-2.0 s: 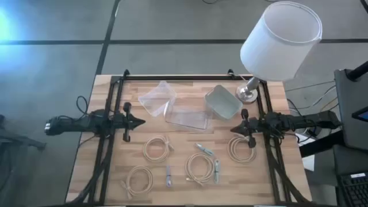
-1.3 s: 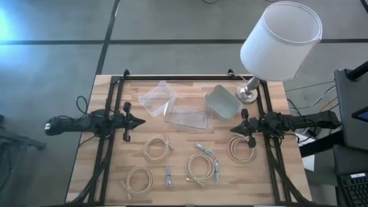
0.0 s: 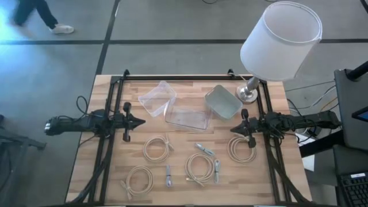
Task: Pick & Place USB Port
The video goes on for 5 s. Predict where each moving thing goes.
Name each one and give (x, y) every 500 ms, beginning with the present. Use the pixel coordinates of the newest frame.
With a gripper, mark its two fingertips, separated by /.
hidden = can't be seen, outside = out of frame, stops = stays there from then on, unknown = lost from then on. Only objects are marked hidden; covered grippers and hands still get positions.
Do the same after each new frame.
robot's left gripper: (146, 122)/(146, 122) (146, 122)/(146, 122) (146, 122)/(146, 122) (146, 122)/(146, 122) (146, 122)/(146, 123) (145, 116)/(145, 122) (151, 118)/(151, 124) (156, 129)/(156, 135) (156, 132)/(156, 138) (155, 135)/(156, 140) (155, 138)/(155, 139)
robot's right gripper: (230, 131)/(230, 131) (230, 131)/(230, 131) (230, 131)/(230, 131) (234, 125)/(234, 125) (234, 120)/(234, 119) (229, 123)/(228, 117) (211, 127)/(210, 120) (199, 130)/(198, 123) (198, 131)/(197, 124) stops

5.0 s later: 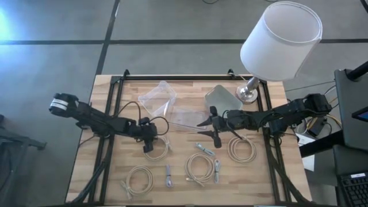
coiled beige cable: (156, 148) (159, 141) (161, 134) (160, 121) (157, 103) (155, 89) (158, 95) (158, 98) stops
robot's left gripper: (155, 138)/(155, 139) (160, 135)/(160, 136) (159, 123)/(160, 124) (158, 107)/(159, 108) (149, 85)/(150, 86) (147, 82)/(148, 83) (151, 89)/(152, 90) (150, 90)/(153, 94) (149, 90)/(153, 95) (156, 107)/(158, 113) (157, 133)/(156, 139)

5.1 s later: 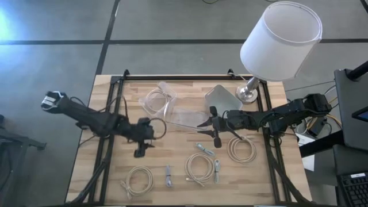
coiled beige cable: (139, 181) (139, 181) (139, 181) (139, 181) (142, 178) (150, 160) (156, 121) (151, 91) (158, 91) (160, 92) (159, 94)
robot's left gripper: (155, 139)/(155, 146) (150, 160)/(148, 167) (145, 166)/(144, 172) (144, 168)/(143, 172) (148, 166)/(147, 167) (153, 147)/(153, 149) (149, 107)/(150, 109) (138, 80)/(140, 82) (144, 81)/(145, 83) (147, 85)/(148, 87) (148, 86)/(150, 90)

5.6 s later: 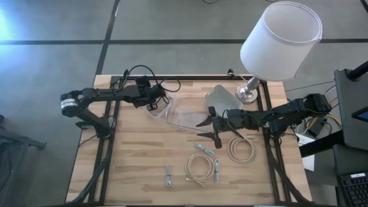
lilac USB cable: (168, 176) (168, 176) (168, 176) (168, 176) (168, 176) (168, 176) (170, 173) (176, 161) (185, 134) (189, 116) (188, 116)
robot's left gripper: (149, 86)/(151, 93) (157, 91)/(159, 98) (167, 114)/(167, 122) (168, 144)/(164, 152) (170, 162)/(165, 169) (171, 168)/(165, 174) (168, 170)/(166, 172) (174, 159)/(174, 160) (180, 128)/(180, 129) (184, 113)/(184, 113) (184, 113)/(184, 113)
robot's right gripper: (197, 134)/(196, 127) (198, 135)/(197, 128) (198, 137)/(197, 130) (197, 137)/(196, 130) (197, 137)/(196, 130) (197, 137)/(196, 130) (197, 137)/(196, 130) (197, 137)/(196, 130) (199, 137)/(199, 131) (205, 139)/(204, 133) (206, 140)/(205, 133)

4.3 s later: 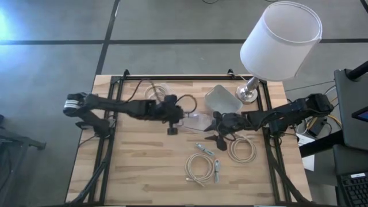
light blue USB cable: (205, 149) (205, 149) (205, 149) (205, 149) (205, 149) (205, 149) (205, 149) (205, 150) (204, 153) (202, 156) (199, 156)
coiled beige cable: (200, 168) (200, 168) (200, 168) (200, 168) (200, 168) (200, 168) (200, 168) (199, 167) (199, 171) (198, 175) (196, 175)
robot's left gripper: (184, 115)/(184, 116) (184, 112)/(184, 113) (183, 116)/(183, 116) (183, 113)/(183, 117) (186, 107)/(186, 112) (181, 112)/(181, 117) (175, 116)/(176, 121) stops
robot's right gripper: (205, 138)/(204, 132) (206, 140)/(205, 133) (206, 140)/(206, 133) (206, 140)/(206, 133) (206, 140)/(206, 133) (209, 149)/(209, 143) (204, 152)/(204, 147) (202, 152)/(202, 148) (202, 157)/(202, 156) (197, 160)/(197, 159) (196, 160)/(196, 158)

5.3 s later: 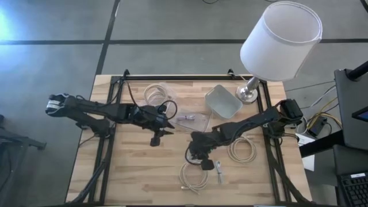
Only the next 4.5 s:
light blue USB cable: (198, 156) hidden (193, 117) (194, 122) stops
robot's right gripper: (192, 159)/(192, 157) (188, 124)/(188, 123) (188, 117)/(188, 116) (192, 122)/(192, 121) (192, 124)/(192, 120) (192, 124)/(193, 119) (203, 145)/(204, 139) (218, 169)/(223, 165) (218, 174)/(223, 171) (218, 176)/(223, 173)

